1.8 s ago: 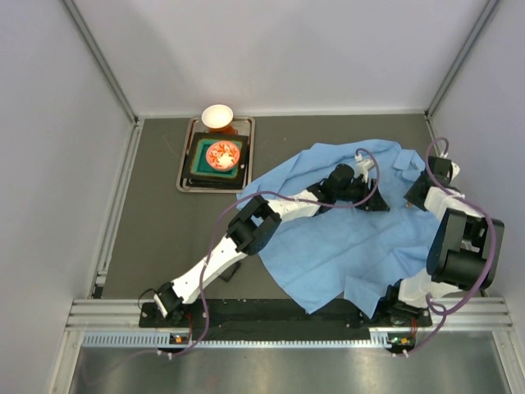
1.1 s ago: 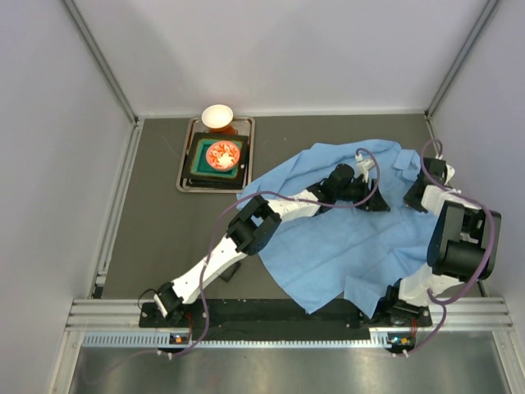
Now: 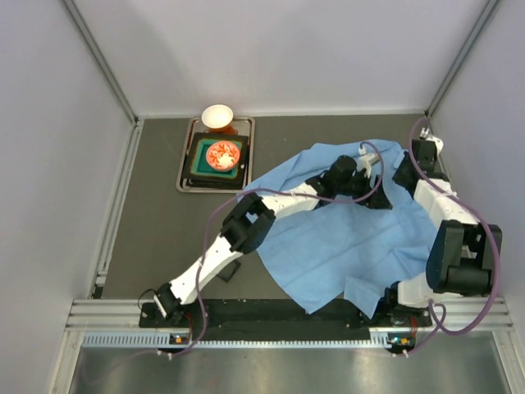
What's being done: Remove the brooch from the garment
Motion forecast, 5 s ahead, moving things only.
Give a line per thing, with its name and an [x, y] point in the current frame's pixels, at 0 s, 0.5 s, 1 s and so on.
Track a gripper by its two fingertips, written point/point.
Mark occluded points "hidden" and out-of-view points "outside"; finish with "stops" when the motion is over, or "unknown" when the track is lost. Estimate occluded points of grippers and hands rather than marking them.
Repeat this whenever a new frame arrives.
small gold brooch: hidden hidden [286, 194] [275, 190] [273, 189] [273, 190] [272, 192] [272, 193] [272, 195] [271, 197] [270, 199]
robot's left gripper: [380, 200]/[391, 205] [329, 180]/[342, 187] [255, 190]/[266, 188] [262, 198]/[267, 195] [264, 195]/[269, 192] [267, 194]/[270, 191] [267, 192]/[268, 192] [267, 193]/[267, 193] [267, 197]/[267, 197] [265, 200]/[265, 200] [265, 200]/[265, 200]
robot's right gripper: [400, 178]/[401, 179] [343, 176]/[344, 176] [284, 196]/[285, 196] [275, 190]/[276, 190] [275, 189]/[275, 189] [274, 191]/[274, 191] [273, 191]/[273, 191] [272, 192]/[272, 192] [273, 196]/[275, 195] [273, 195]/[275, 193] [268, 201]/[270, 199]

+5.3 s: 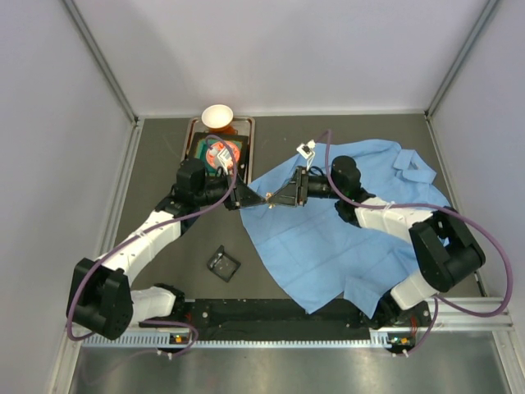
small gold brooch: [269, 199] [269, 199] [268, 199] [266, 201] [263, 206] [259, 209] [258, 214] [257, 216] [256, 217] [254, 217] [257, 227]
robot's left gripper: [265, 200]/[265, 200] [265, 200]/[265, 200] [265, 202]/[265, 202] [262, 203]/[262, 203] [253, 209]/[253, 209] [250, 210]/[250, 210] [253, 215]/[253, 215] [253, 218]/[253, 218] [252, 219]/[252, 219] [251, 219]/[251, 219] [231, 216]/[240, 204]
robot's right gripper: [267, 200]/[269, 198] [267, 200]/[268, 199] [265, 198]/[266, 198] [265, 198]/[268, 196] [273, 212]/[280, 201] [270, 227]/[276, 213] [263, 229]/[267, 220] [259, 222]/[262, 217] [258, 220]/[260, 217] [258, 218]/[258, 218] [262, 218]/[262, 218]

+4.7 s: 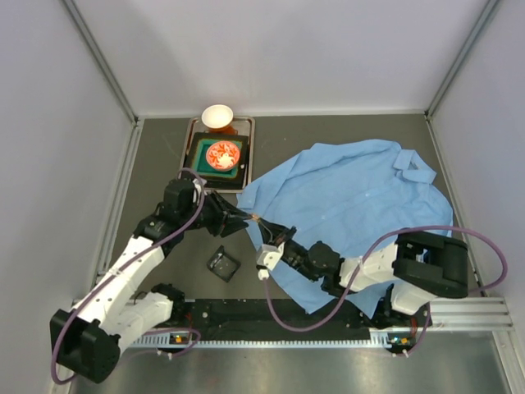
small gold brooch: [255, 218] [258, 235] [247, 258] [230, 267] [222, 263] stops
robot's left gripper: [247, 223]/[251, 217] [201, 192]/[214, 183] [190, 189]/[209, 185] [196, 192]/[215, 189] [199, 192]/[217, 190] stops
robot's right gripper: [258, 219]/[258, 219] [263, 234]/[263, 234] [251, 268]/[251, 268] [229, 265]/[229, 265] [226, 265]/[226, 265] [224, 264]/[224, 264] [225, 266]/[225, 266] [224, 266]/[224, 266] [224, 268]/[225, 268] [223, 268]/[226, 267] [225, 266]/[230, 264]

